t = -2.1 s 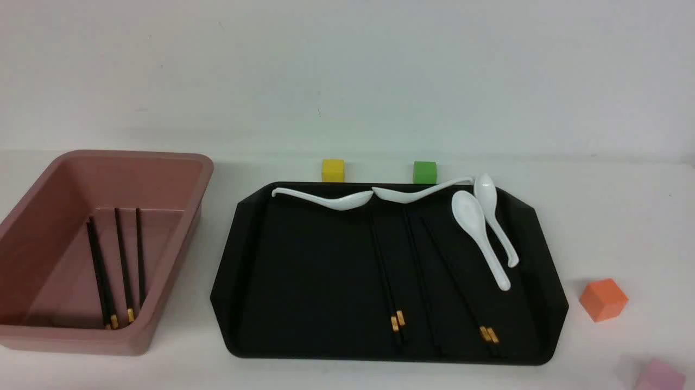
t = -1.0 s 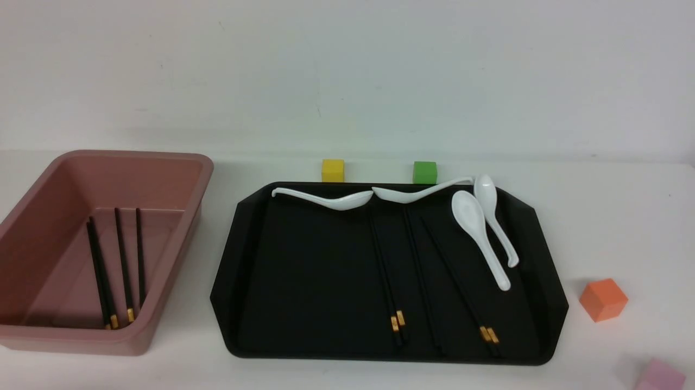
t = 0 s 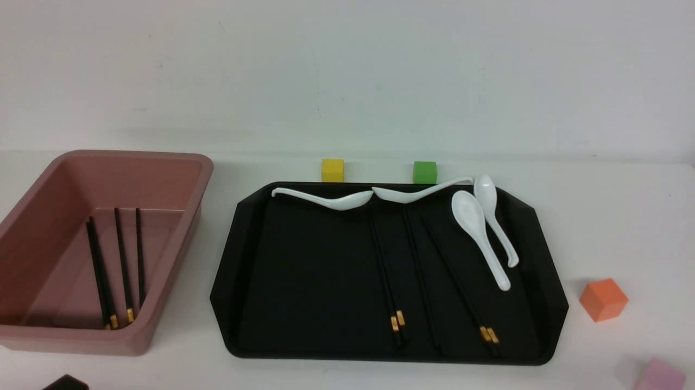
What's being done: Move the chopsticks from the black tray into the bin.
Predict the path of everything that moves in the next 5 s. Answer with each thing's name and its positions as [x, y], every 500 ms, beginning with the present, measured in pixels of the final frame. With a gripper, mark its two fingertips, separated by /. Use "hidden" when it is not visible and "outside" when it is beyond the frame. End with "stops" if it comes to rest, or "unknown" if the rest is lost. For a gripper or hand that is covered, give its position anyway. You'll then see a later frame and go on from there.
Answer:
black chopstick with gold band: [386, 284] [386, 284] [386, 284] [386, 284] [386, 284] [386, 284] [386, 284] [386, 284] [386, 286] [367, 229] [162, 186]
black chopstick with gold band: [390, 278] [390, 278] [390, 278] [390, 278] [390, 278] [390, 278] [390, 278] [390, 278] [390, 282] [372, 226] [168, 182]
robot's left gripper: outside/[73, 385] outside [215, 360]/[215, 360] [300, 331]/[300, 331] [364, 287]/[387, 280] [371, 285]/[393, 277] [378, 298]/[399, 293] [379, 296]/[406, 288] [379, 305]/[402, 299] [395, 265]/[406, 262] [129, 94]/[143, 89]

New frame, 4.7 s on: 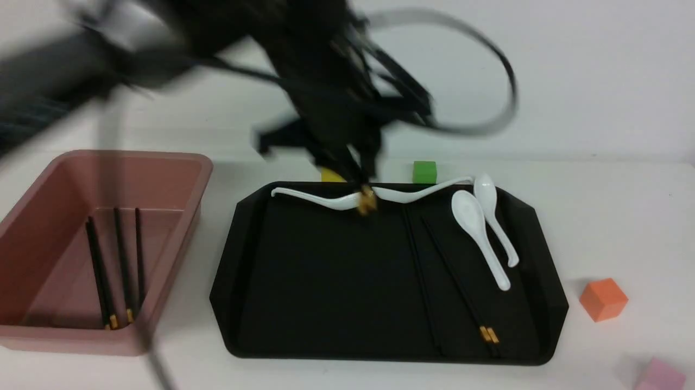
black chopstick with gold band: [349, 170] [38, 197] [59, 241] [72, 274] [65, 272] stops
black chopstick with gold band: [354, 167] [43, 193] [81, 242] [112, 281] stops
robot's left gripper: [357, 178]/[370, 175] [38, 199]/[54, 194] [72, 247]/[88, 242] [84, 264]/[100, 260] [23, 238]/[23, 238] outside outside outside outside stops

